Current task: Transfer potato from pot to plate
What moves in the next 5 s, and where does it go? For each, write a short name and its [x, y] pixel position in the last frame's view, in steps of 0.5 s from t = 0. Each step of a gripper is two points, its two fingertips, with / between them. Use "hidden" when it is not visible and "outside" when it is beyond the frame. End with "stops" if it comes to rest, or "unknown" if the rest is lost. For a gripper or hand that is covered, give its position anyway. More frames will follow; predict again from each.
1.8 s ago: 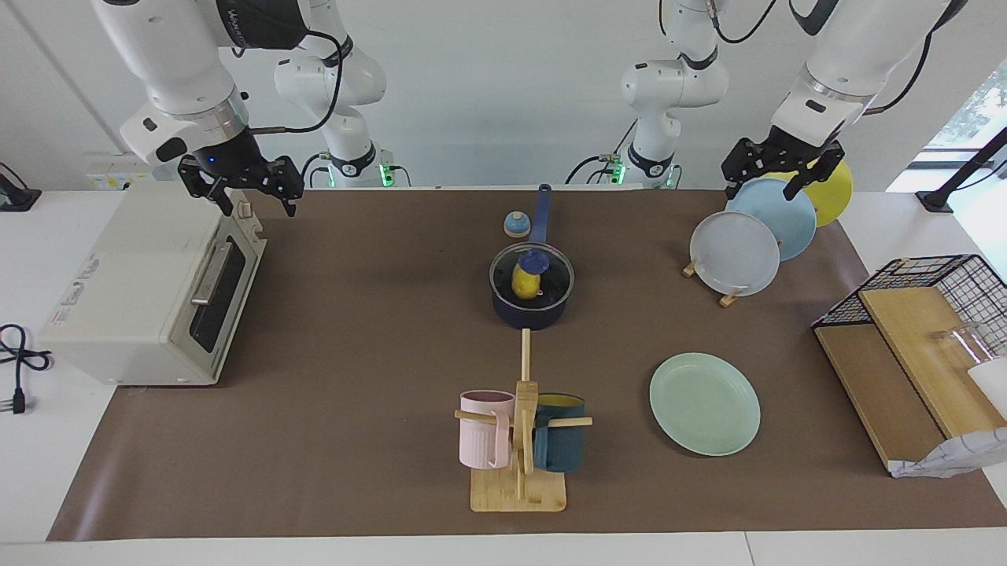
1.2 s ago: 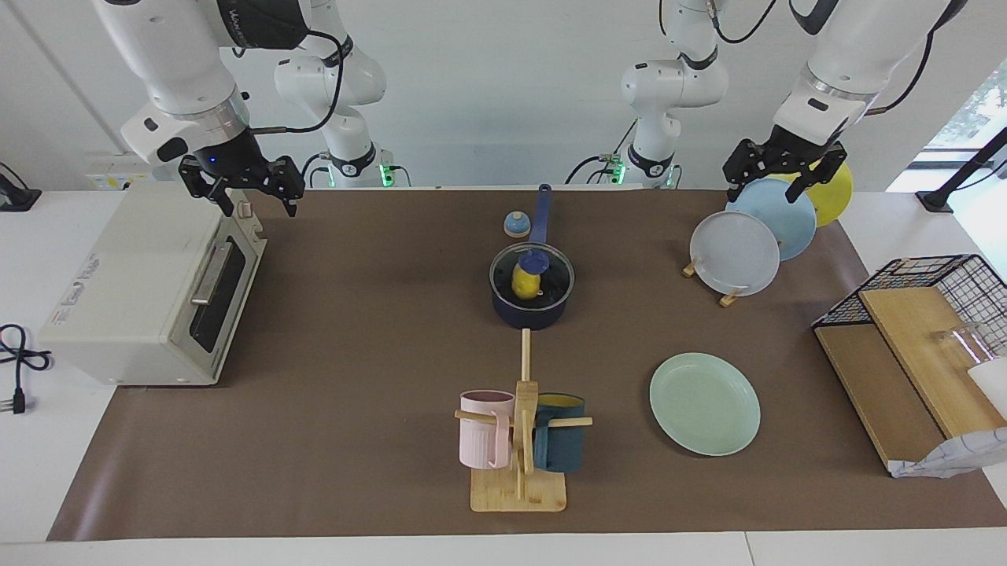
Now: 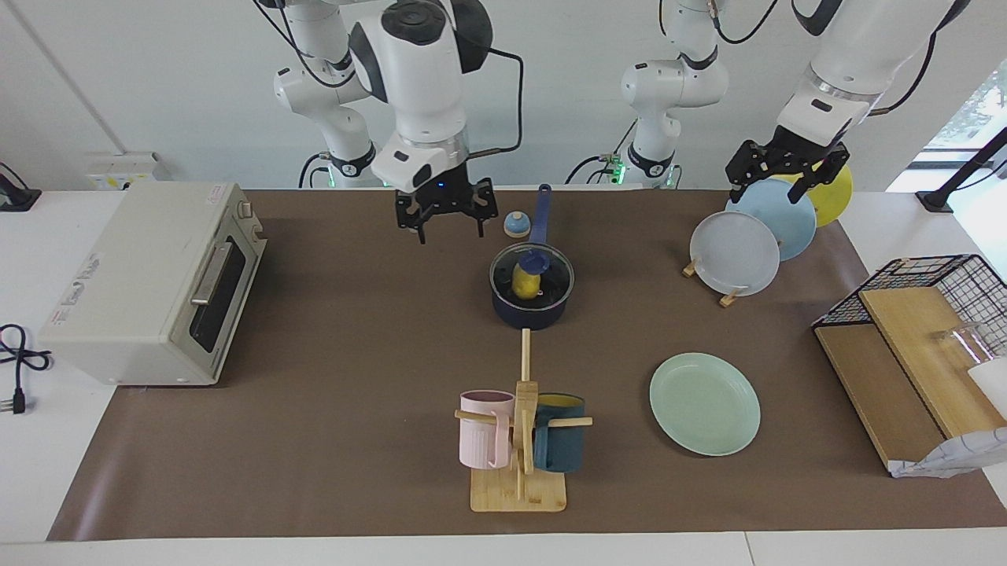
glass lid with blue knob: [532, 275] [532, 275] [532, 275] [532, 275] [532, 275] [531, 276] [518, 283] [444, 311] [350, 335] [322, 341] [313, 342]
robot's left gripper: [737, 199]/[792, 199] [736, 200]/[790, 200] [720, 204]/[775, 206] [724, 223]/[779, 225] [724, 222]/[779, 224] [726, 222]/[781, 224] [724, 222]/[779, 223] [718, 221]/[773, 223] [603, 219]/[655, 224] [538, 261]/[582, 267] [527, 279]/[569, 285]
robot's right gripper: [424, 240]/[477, 234] [494, 255]/[543, 250] [515, 269]/[559, 263] [513, 273]/[555, 267] [513, 272]/[554, 266] [519, 273]/[548, 269] [514, 276]/[544, 272] [434, 310]/[468, 304] [323, 335]/[357, 328] [288, 343]/[320, 337] [292, 339]/[325, 332]

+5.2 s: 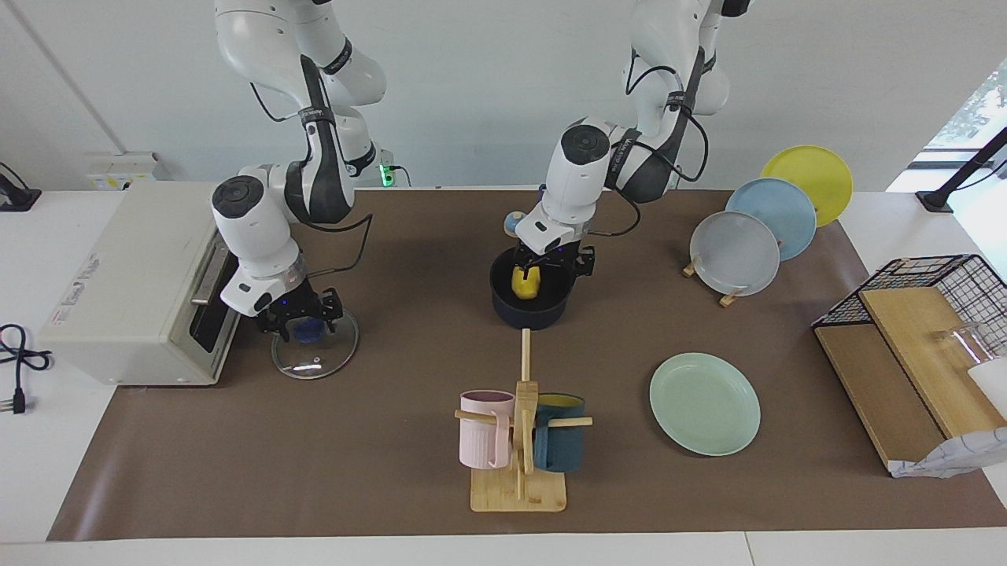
yellow potato: [526, 278] [526, 278] [526, 278] [526, 278] [526, 279] [528, 277] [564, 282] [651, 306] [695, 369] [724, 417] [716, 417]
robot's left gripper: [526, 279]/[568, 284] [519, 275]/[560, 279] [513, 275]/[553, 278] [505, 278]/[545, 282] [510, 281]/[539, 283] [513, 282]/[537, 283] [531, 263]/[559, 264] [641, 300]/[672, 299] [705, 403]/[735, 403] [713, 415]/[742, 416] [707, 413]/[740, 415]
robot's right gripper: [289, 338]/[331, 330] [263, 303]/[316, 295] [243, 229]/[300, 225] [232, 209]/[290, 207] [228, 209]/[285, 208] [216, 207]/[274, 207] stops

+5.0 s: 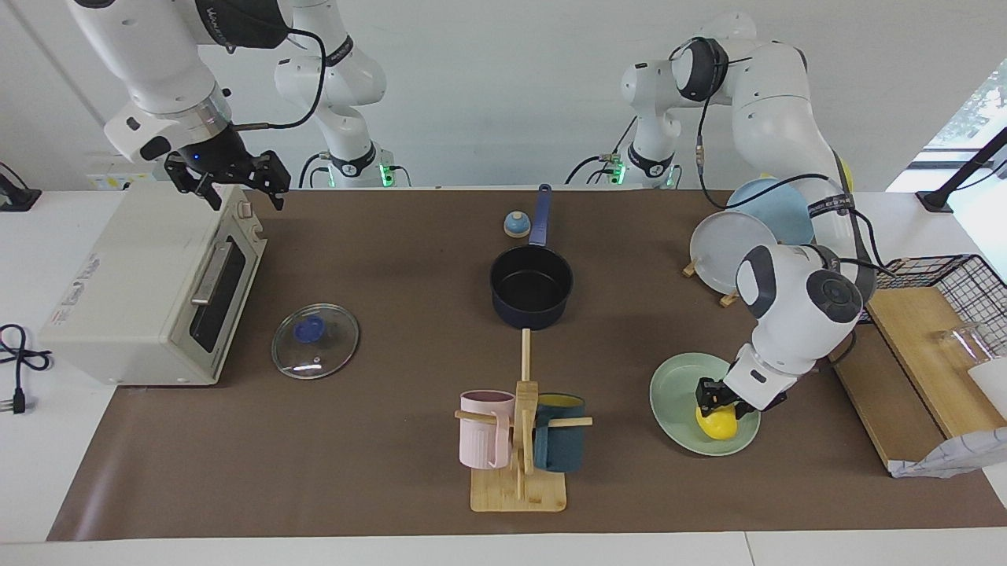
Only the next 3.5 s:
robot's left gripper: [707, 412]/[742, 415] [736, 361]/[790, 364] [759, 232]/[818, 235] [745, 184]/[801, 185] stops

